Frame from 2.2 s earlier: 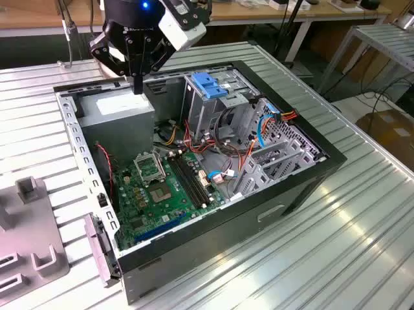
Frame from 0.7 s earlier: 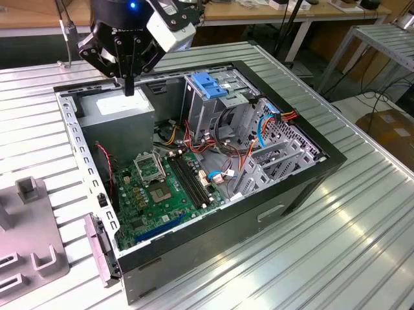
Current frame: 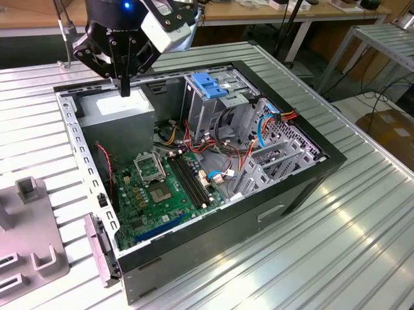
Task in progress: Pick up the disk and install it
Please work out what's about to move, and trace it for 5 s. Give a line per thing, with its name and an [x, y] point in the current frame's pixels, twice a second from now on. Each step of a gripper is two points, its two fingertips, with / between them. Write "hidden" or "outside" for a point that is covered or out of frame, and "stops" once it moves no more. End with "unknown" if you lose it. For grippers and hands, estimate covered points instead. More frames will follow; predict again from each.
gripper: [128, 95]/[128, 95] [124, 95]/[124, 95] [121, 96]/[121, 96] [116, 97]/[116, 97] [110, 98]/[110, 98] [104, 100]/[104, 100] [95, 101]/[95, 101] [90, 102]/[90, 102] [78, 105]/[78, 105] [69, 106]/[69, 106] [58, 107]/[58, 107]

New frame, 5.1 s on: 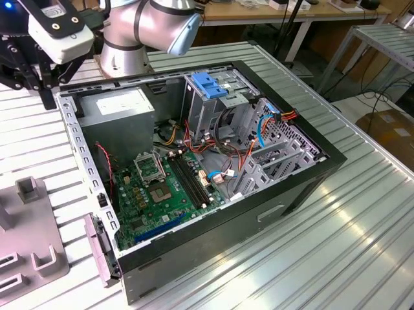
gripper: [56, 107]/[56, 107] [42, 109]/[42, 109] [31, 110]/[31, 110] [19, 111]/[19, 111] [9, 113]/[9, 113] outside outside outside outside outside outside

